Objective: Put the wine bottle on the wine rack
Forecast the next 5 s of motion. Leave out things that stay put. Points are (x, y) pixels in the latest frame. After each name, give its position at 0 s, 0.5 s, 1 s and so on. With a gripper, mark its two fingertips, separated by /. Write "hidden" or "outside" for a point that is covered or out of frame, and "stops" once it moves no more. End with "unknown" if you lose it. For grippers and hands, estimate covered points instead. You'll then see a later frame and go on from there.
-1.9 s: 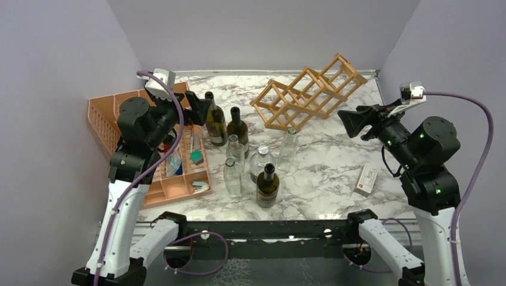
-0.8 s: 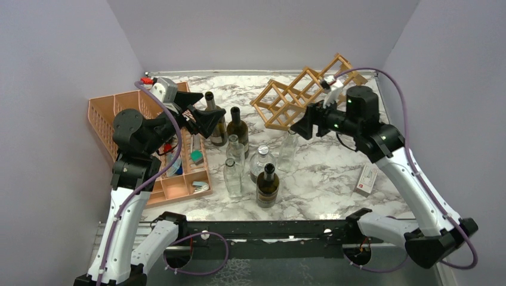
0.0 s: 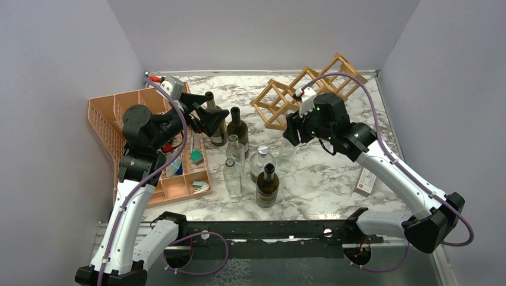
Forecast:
clear glass bottle: (288, 150) (289, 150) (300, 130) (305, 120) (303, 120) (301, 121) (299, 109) (289, 97) (288, 99) (288, 100) (302, 93)
robot's left gripper: (208, 96)/(227, 109) (212, 96)/(231, 108) (249, 90)/(263, 107) (294, 108)/(300, 133) (297, 109)/(298, 137) (297, 124)/(294, 142) (293, 102)/(293, 120) (294, 87)/(292, 101) (296, 94)/(292, 105) (295, 93)/(291, 104) (291, 83)/(289, 104)
robot's right gripper: (284, 134)/(295, 127) (289, 137)/(295, 132) (305, 118)/(313, 114) (321, 103)/(329, 100) (314, 115)/(320, 109) (309, 124)/(314, 115) (315, 121)/(334, 102) (302, 114)/(325, 101) (298, 124)/(314, 114) (297, 124)/(310, 117) (304, 115)/(319, 109)

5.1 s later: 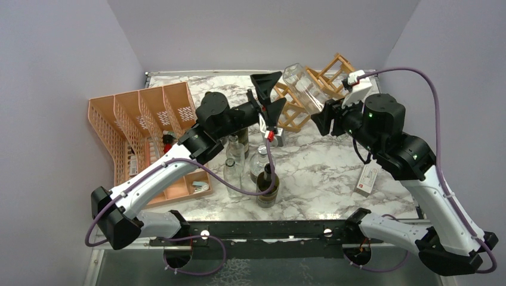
clear glass bottle: (307, 91) (311, 124) (314, 137) (311, 137) (302, 126) (291, 120) (284, 116) (281, 114) (278, 110) stops
robot's left gripper: (282, 74)/(286, 99) (240, 66)/(268, 86) (229, 89)/(257, 100) (223, 88)/(252, 97) (222, 84)/(251, 93) (222, 84)/(251, 93) (224, 87)/(253, 96) (225, 88)/(254, 97) (226, 88)/(254, 97) (226, 90)/(254, 99) (216, 93)/(244, 102)
robot's right gripper: (314, 115)/(329, 109) (320, 145)/(334, 140) (319, 153)/(334, 151) (310, 147)/(324, 147) (303, 139)/(316, 138) (294, 136)/(306, 136) (288, 129)/(299, 130) (284, 123)/(295, 124) (282, 118)/(293, 120) (279, 113)/(296, 118) (287, 119)/(304, 123)

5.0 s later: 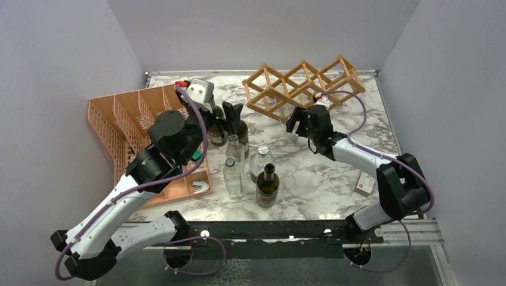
clear glass bottle: (235, 154) (235, 154) (235, 154) (235, 154) (235, 154) (235, 154) (235, 154) (234, 153) (232, 151) (231, 136) (235, 120)
robot's left gripper: (212, 94)/(241, 104) (210, 110)/(237, 122) (213, 112)/(239, 124) (218, 111)/(244, 125) (220, 107)/(246, 120) (210, 107)/(238, 116) (181, 104)/(211, 107) (181, 104)/(212, 107) (184, 106)/(214, 109) (189, 120)/(218, 123) (215, 125)/(239, 137)
robot's right gripper: (288, 123)/(304, 126) (288, 134)/(297, 134) (287, 130)/(292, 130) (282, 127)/(296, 129) (283, 126)/(296, 122) (258, 136)/(267, 126) (233, 148)/(242, 138) (228, 141)/(233, 135) (225, 136)/(229, 130) (229, 116)/(234, 110) (237, 94)/(244, 89)

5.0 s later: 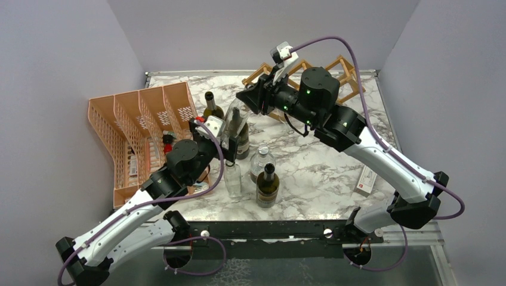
clear glass bottle: (235, 120) (236, 120) (248, 117) (259, 114) (264, 109) (262, 97) (264, 94) (266, 94) (300, 74) (323, 108) (330, 123)
robot's left gripper: (214, 125)/(239, 137) (223, 118)/(245, 132) (233, 119)/(247, 131) (241, 108)/(252, 124) (261, 91)/(267, 108) (274, 80)/(274, 95) (276, 83)/(274, 97) (276, 80)/(275, 99) (269, 62)/(276, 89) (236, 45)/(265, 70) (219, 71)/(249, 83)
robot's right gripper: (237, 94)/(244, 89) (240, 95)/(247, 91) (246, 99)/(252, 95) (268, 111)/(283, 97) (303, 105)/(320, 89) (271, 102)/(291, 88) (278, 118)/(294, 107) (280, 118)/(294, 108) (303, 90)/(320, 87) (323, 125)/(338, 125) (327, 140)/(341, 141)

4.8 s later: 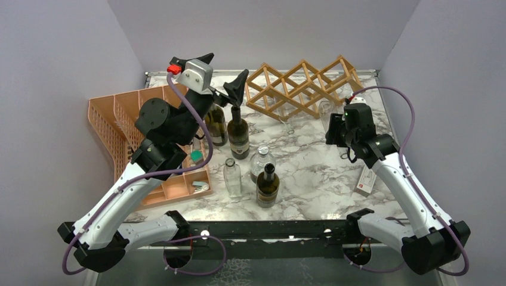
clear glass bottle: (330, 121) (328, 125) (325, 119) (320, 112) (316, 107) stops
robot's left gripper: (215, 54)/(248, 70) (221, 84)/(250, 94) (217, 88)/(245, 98) (218, 89)/(246, 99) (217, 90)/(246, 100) stops
robot's right gripper: (328, 135)/(343, 136) (325, 135)/(339, 137) (321, 128)/(334, 131) (317, 123)/(329, 126) (314, 116)/(326, 118) (314, 112)/(325, 114) (312, 107)/(330, 109) (322, 113)/(339, 119) (325, 132)/(332, 134) (323, 126)/(330, 128) (323, 118)/(338, 123)

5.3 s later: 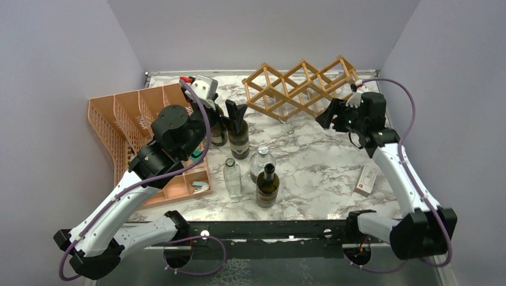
dark green wine bottle: (267, 188) (267, 188) (267, 188) (267, 188) (276, 177) (292, 156) (303, 137) (300, 124) (300, 122) (299, 119) (301, 115)
robot's left gripper: (219, 94)/(246, 105) (223, 95)/(250, 105) (223, 95)/(250, 104) (224, 95)/(251, 104) (232, 98)/(257, 109) (251, 103)/(271, 121) (277, 114)/(290, 136) (287, 120)/(298, 142) (297, 121)/(304, 142) (292, 108)/(298, 131) (296, 92)/(296, 112)
robot's right gripper: (317, 119)/(331, 121) (288, 149)/(292, 134) (275, 174)/(271, 155) (266, 179)/(262, 167) (267, 176)/(265, 168) (290, 145)/(294, 138) (313, 106)/(320, 104) (312, 95)/(319, 93) (315, 96)/(322, 92) (330, 107)/(344, 99) (335, 119)/(351, 112)

